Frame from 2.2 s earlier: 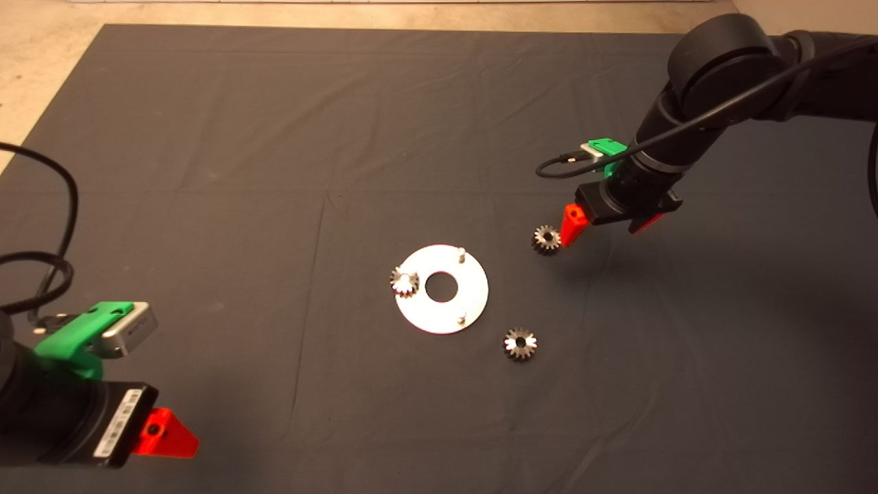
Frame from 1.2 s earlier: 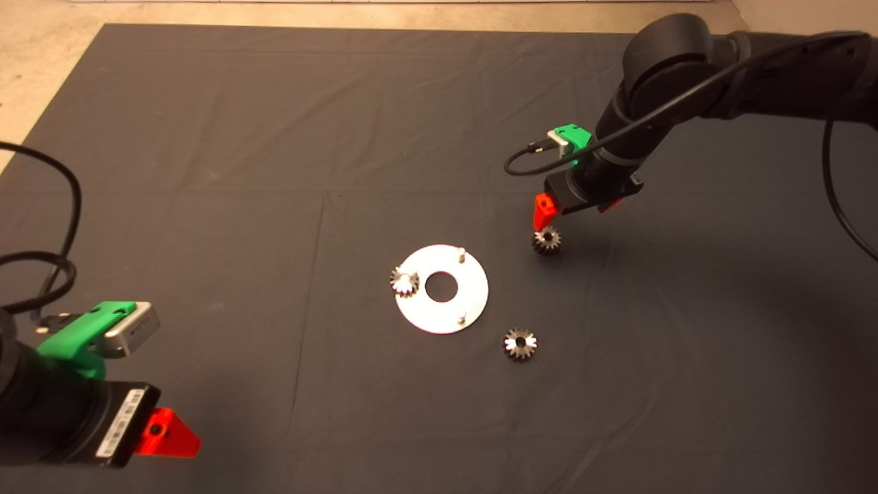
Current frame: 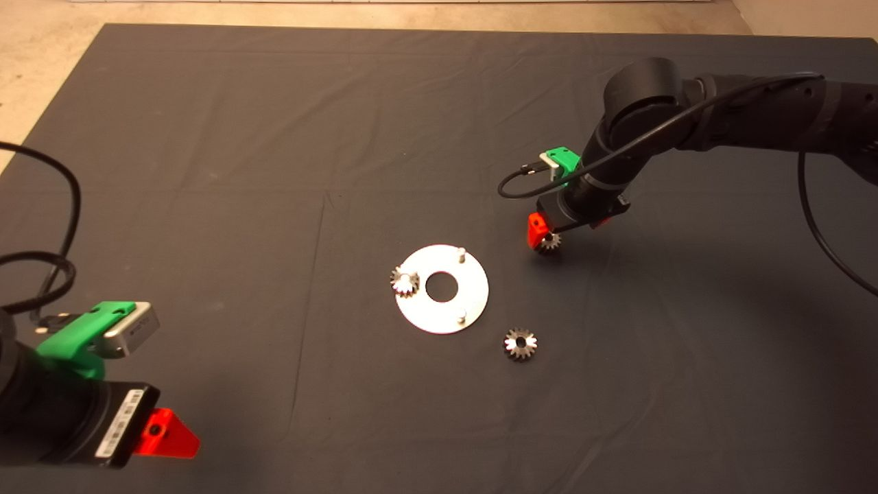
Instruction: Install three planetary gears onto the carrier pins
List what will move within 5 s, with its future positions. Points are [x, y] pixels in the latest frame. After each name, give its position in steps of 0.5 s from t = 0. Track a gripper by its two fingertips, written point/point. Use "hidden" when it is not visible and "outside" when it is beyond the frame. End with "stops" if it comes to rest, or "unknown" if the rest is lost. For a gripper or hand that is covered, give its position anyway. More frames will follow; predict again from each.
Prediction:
robot's right gripper: [536, 242]/[590, 227] [538, 242]/[592, 228] [540, 247]/[590, 235] [543, 250]/[590, 240] [541, 247]/[588, 238] [539, 247]/[583, 238] [539, 246]/[580, 238] [540, 245]/[575, 238] [539, 241]/[575, 235] stops

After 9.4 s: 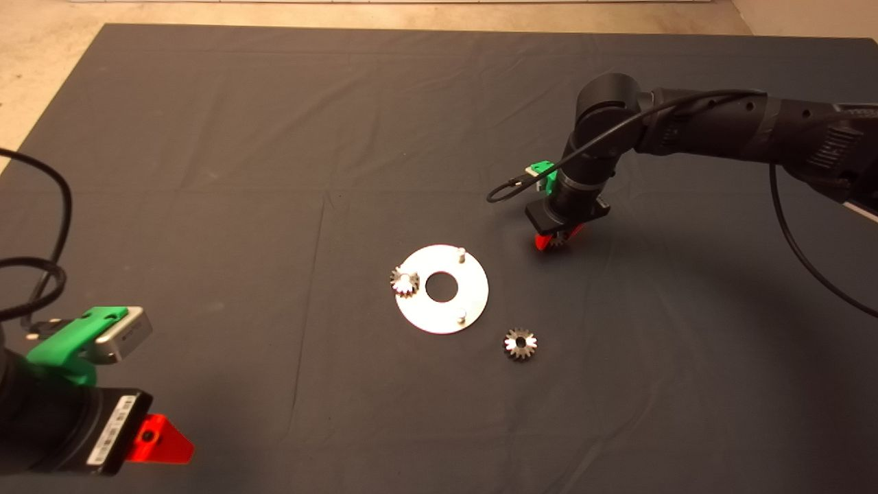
small steel gear: [556, 237] [554, 226] [552, 214] [538, 207] [503, 212] [487, 219] [477, 228] [468, 236] stops
robot's right gripper: [543, 245]/[562, 238] [546, 240]/[565, 234] [537, 210]/[557, 204] [526, 215]/[546, 210] [483, 219]/[504, 214] [463, 227]/[484, 220] [458, 239]/[478, 230] stops

